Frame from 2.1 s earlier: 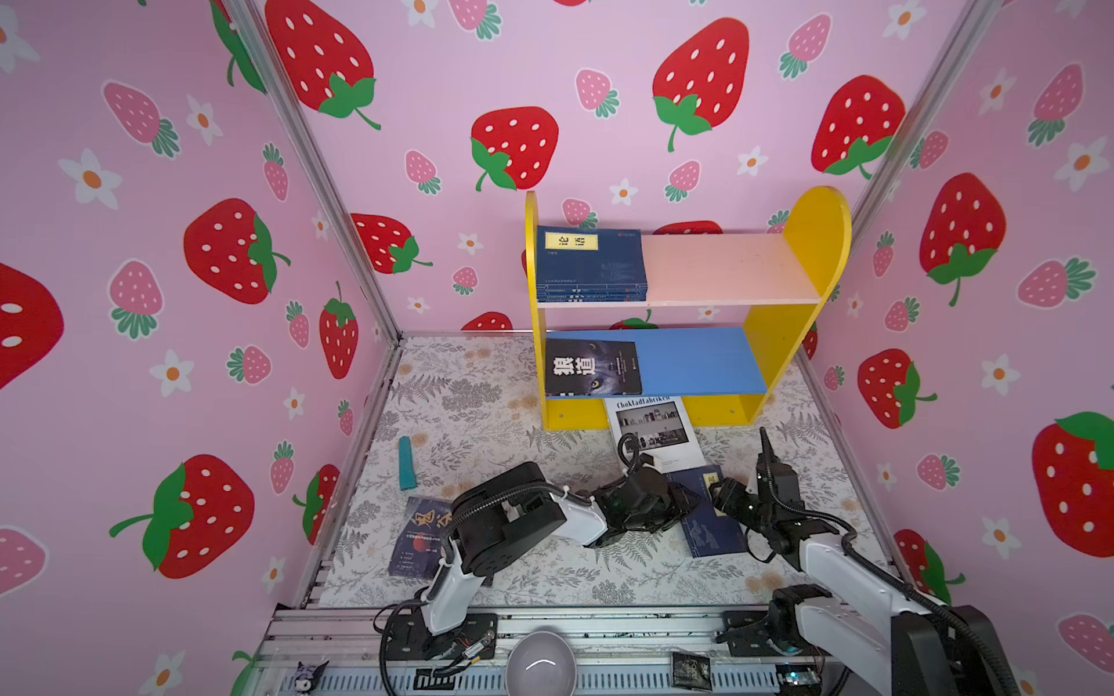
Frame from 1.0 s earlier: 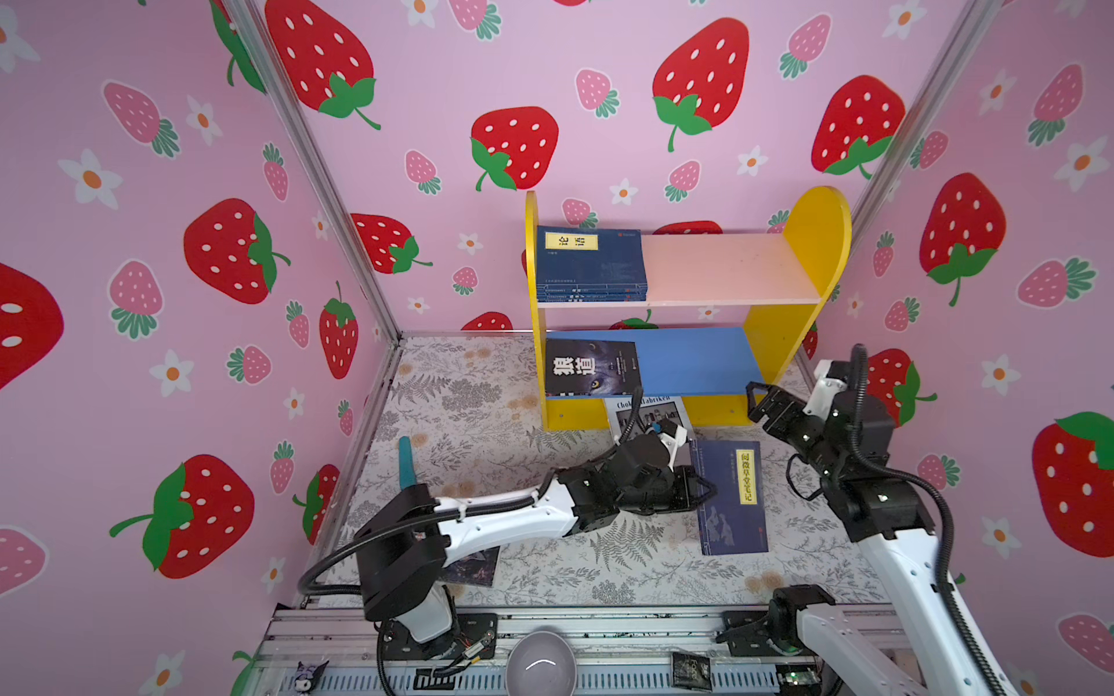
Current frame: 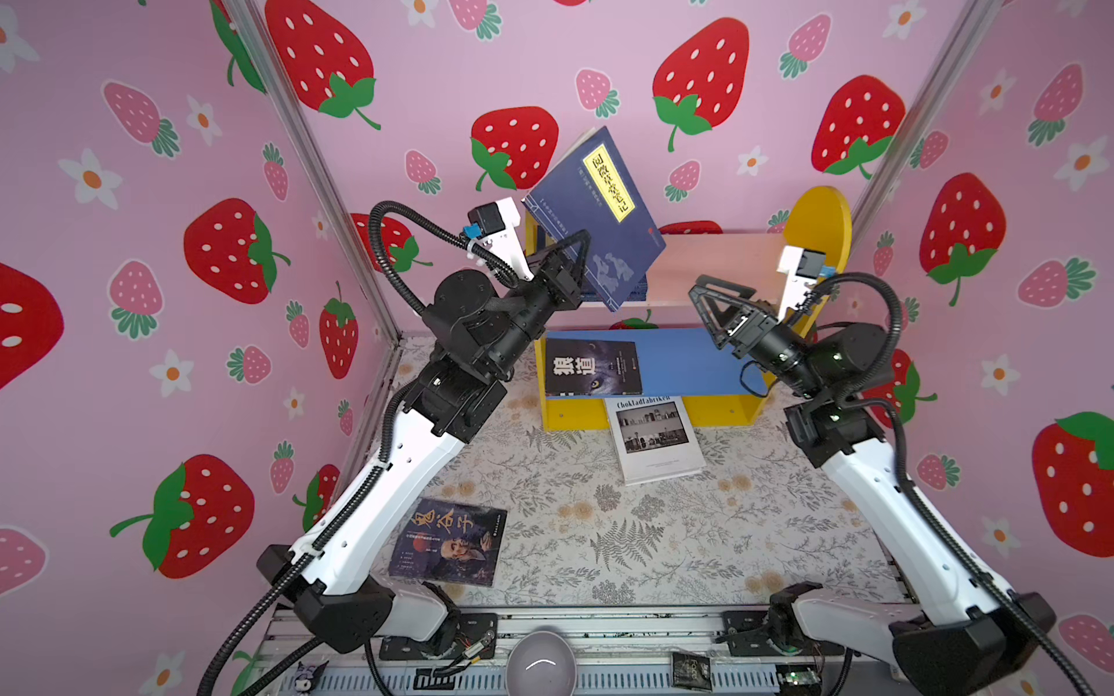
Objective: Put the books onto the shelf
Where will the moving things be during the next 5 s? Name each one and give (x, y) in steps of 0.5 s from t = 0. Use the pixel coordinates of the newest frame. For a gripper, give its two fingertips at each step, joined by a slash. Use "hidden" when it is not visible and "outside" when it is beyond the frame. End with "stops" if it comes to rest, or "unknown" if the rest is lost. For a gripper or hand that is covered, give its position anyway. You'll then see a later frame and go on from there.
dark blue book with yellow label: (595, 217) (606, 213) (634, 217) (660, 225) (663, 234) (652, 228) (616, 216) (606, 231) (598, 235) stops
robot's left gripper: (585, 236)/(588, 235) (591, 239)/(593, 237) (610, 245)/(612, 242) (543, 235)/(556, 220) (580, 250)/(592, 241) (610, 244)/(611, 243) (579, 237)/(581, 235) (571, 247)/(572, 244) (568, 253)/(570, 250) (560, 257)/(561, 254) (560, 257)/(561, 254)
robot's right gripper: (694, 287)/(700, 279) (647, 281)/(644, 279) (630, 274)/(629, 275) (679, 271)/(678, 272) (676, 284)/(674, 284) (675, 277)/(670, 279) (688, 239)/(701, 245) (656, 244)/(677, 248) (643, 239)/(660, 241) (627, 248)/(643, 249) (625, 252)/(642, 253)

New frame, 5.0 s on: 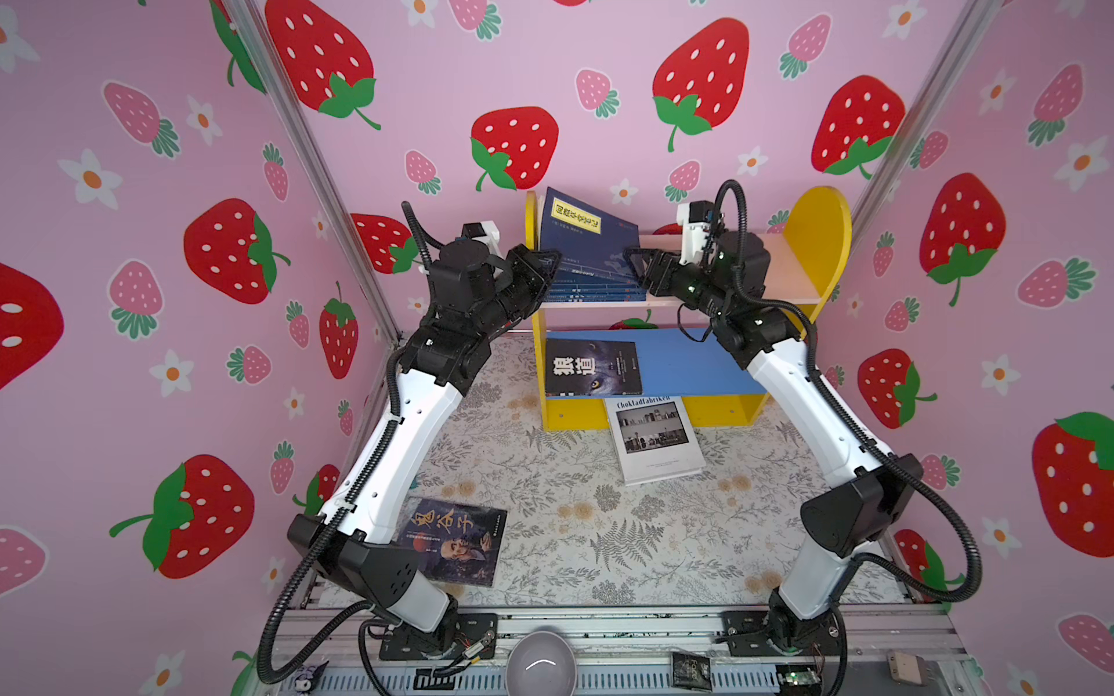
dark blue book with yellow label: (590, 235) (594, 245) (593, 245) (591, 244) (588, 243) (588, 242) (588, 242) (588, 242) (588, 249) (590, 251) (592, 261)
robot's left gripper: (559, 256)/(561, 253) (562, 265)/(564, 262) (561, 265)/(563, 262) (555, 264)/(557, 261) (555, 264)/(556, 261) (558, 263)/(560, 260) (557, 261)/(558, 258) (558, 263)/(560, 260) (558, 272)/(559, 269) (557, 274)/(559, 268) (533, 281)/(544, 256)
robot's right gripper: (625, 252)/(642, 253) (626, 253)/(643, 255) (624, 254)/(644, 255) (623, 254)/(645, 254) (623, 254)/(646, 255) (624, 254)/(647, 254) (620, 262)/(641, 263) (617, 251)/(642, 251) (621, 265)/(650, 257) stops

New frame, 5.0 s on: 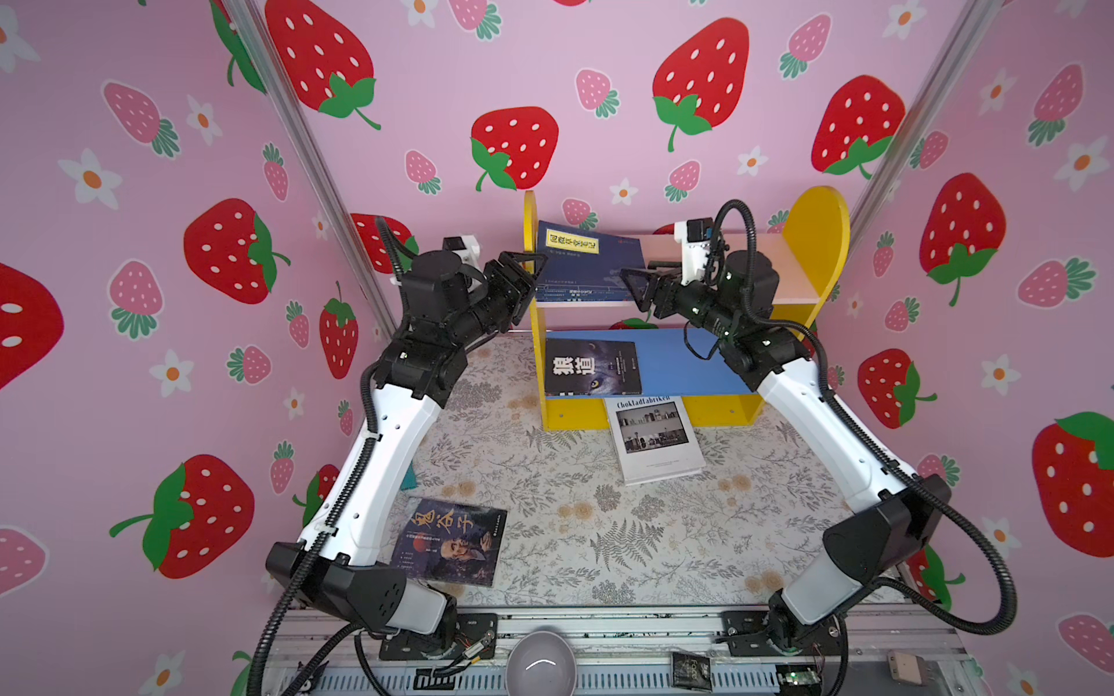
robot's left gripper: (533, 281)/(544, 256) (500, 279)/(523, 270) (523, 291)/(546, 293) (530, 293)/(550, 296) (530, 287)/(544, 289) (532, 291)/(545, 293) (530, 299)/(543, 300) (531, 394)/(558, 390) (591, 465)/(619, 458) (600, 452)/(628, 442) (614, 442)/(638, 431)
robot's right gripper: (623, 271)/(649, 265) (620, 273)/(653, 258) (624, 294)/(656, 274) (621, 294)/(648, 276) (624, 290)/(644, 276) (624, 293)/(645, 277) (620, 297)/(647, 276) (666, 366)/(703, 356) (670, 444)/(706, 444) (675, 440)/(711, 445) (660, 452)/(689, 455)

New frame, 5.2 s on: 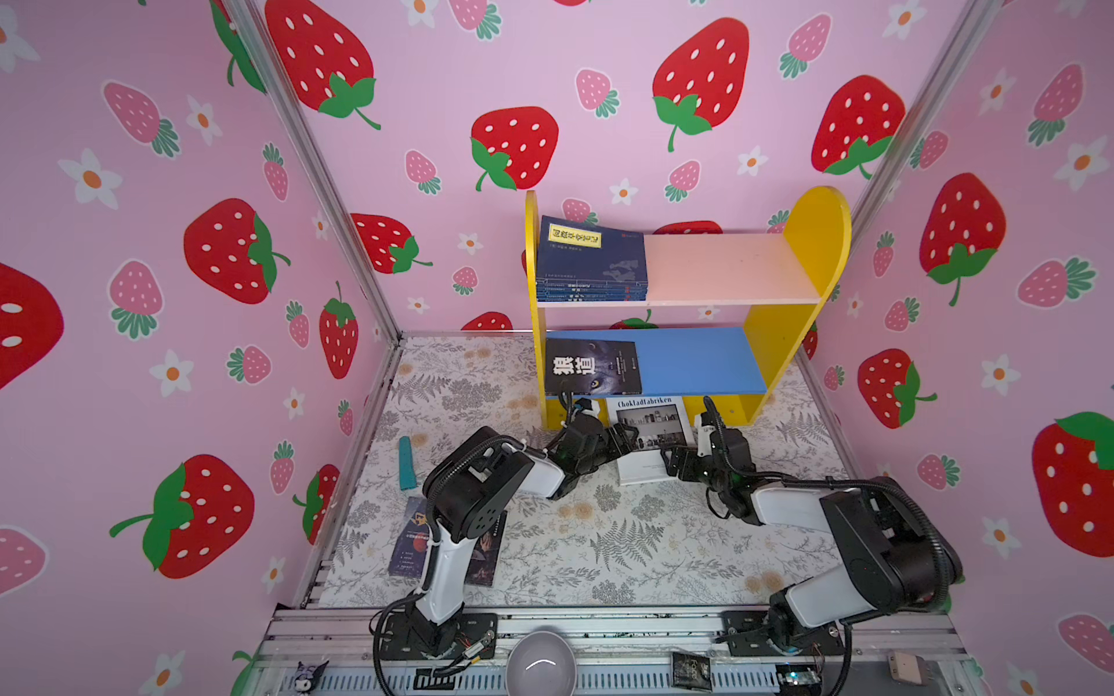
white Chokladfabriken book: (651, 435) (655, 438) (656, 448) (642, 439) (616, 323) (648, 261) (692, 235) (728, 246) (741, 248) (759, 240) (748, 251)
robot's left gripper: (616, 442)/(639, 432) (622, 445)/(634, 437) (630, 465)/(638, 457) (608, 469)/(619, 465) (565, 355)/(578, 357) (631, 292)/(646, 291) (646, 289)/(658, 289) (685, 298)/(695, 299) (692, 304)/(703, 307) (656, 309)/(690, 318) (511, 293)/(552, 306)
robot's right gripper: (661, 452)/(689, 455) (659, 450)/(687, 453) (673, 440)/(705, 449) (726, 370)/(760, 377) (739, 365)/(749, 346) (682, 395)/(668, 370) (690, 359)/(680, 339) (738, 345)/(727, 327) (753, 336)/(743, 326) (775, 333)/(768, 327) (778, 345)/(772, 332)

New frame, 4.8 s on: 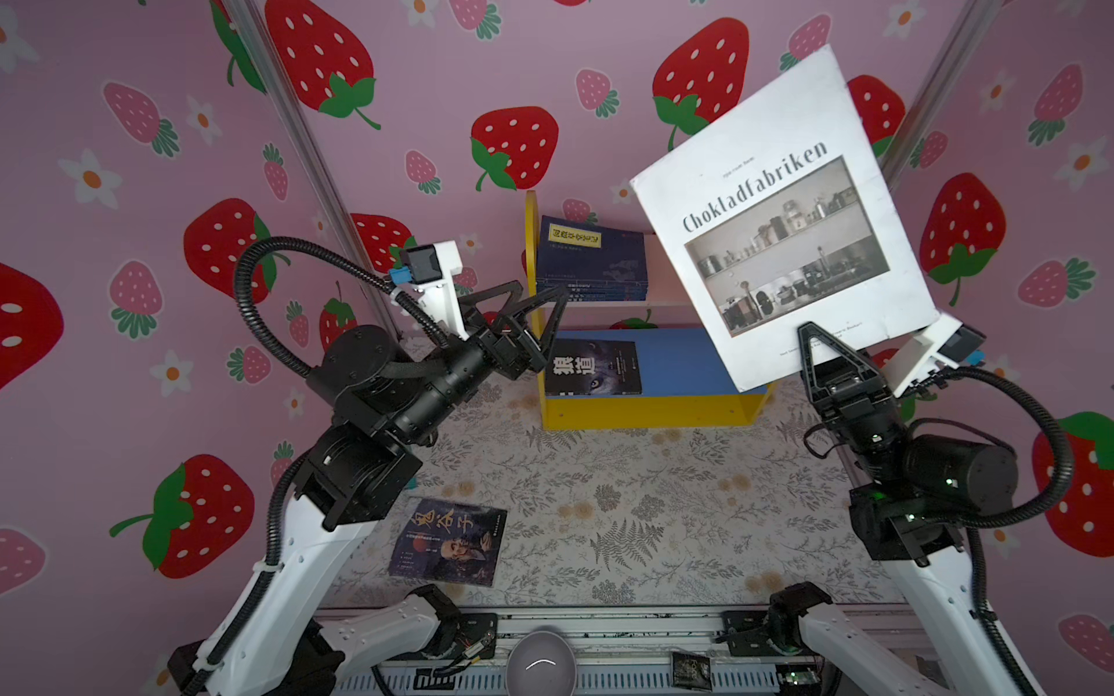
white Chokladfabriken book: (783, 223) (710, 280) (695, 277) (679, 275) (676, 284) (665, 334) (642, 428) (654, 383) (696, 351) (709, 348) (712, 347)
robot's left gripper: (527, 286)/(572, 293) (565, 312)/(589, 326) (576, 317)/(587, 343) (575, 278)/(584, 293) (578, 272)/(581, 277) (585, 339)/(588, 337) (579, 438)/(584, 434) (604, 402)/(613, 396) (650, 366)/(658, 359) (670, 360)/(678, 353) (674, 364)/(681, 357)
robot's right gripper: (800, 321)/(795, 312) (754, 352)/(748, 340) (745, 333)/(739, 324) (735, 331)/(727, 324) (728, 323)/(721, 318) (741, 348)/(738, 348) (812, 373)/(841, 390) (791, 385)/(822, 403) (816, 395)/(847, 408) (829, 398)/(865, 410) (825, 398)/(865, 411)

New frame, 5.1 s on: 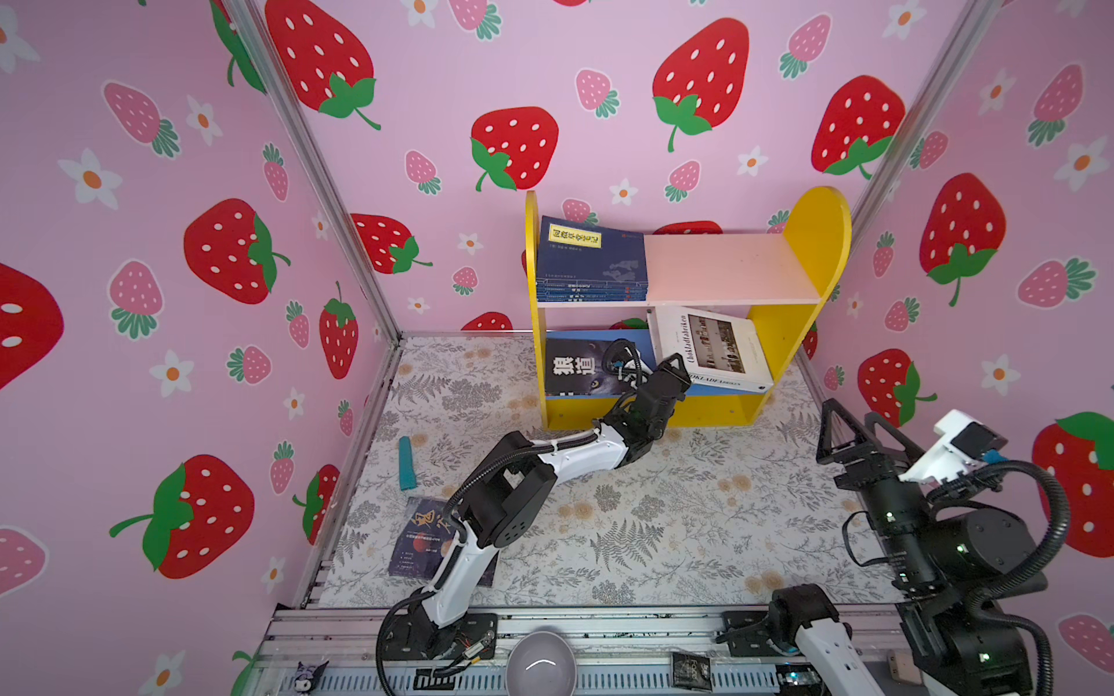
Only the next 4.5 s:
robot's left gripper: (674, 363)/(681, 355) (674, 360)/(681, 352) (683, 379)/(698, 362) (673, 389)/(695, 366) (673, 398)/(700, 375) (650, 379)/(687, 365) (639, 373)/(677, 367) (655, 363)/(690, 360) (649, 361)/(685, 358) (600, 408)/(643, 407)
robot's right gripper: (826, 398)/(865, 411) (826, 397)/(866, 411) (820, 398)/(860, 413) (808, 400)/(847, 416) (776, 395)/(815, 411) (758, 389)/(796, 406) (741, 385)/(777, 401) (746, 383)/(784, 400) (745, 381)/(784, 400) (711, 381)/(747, 387)

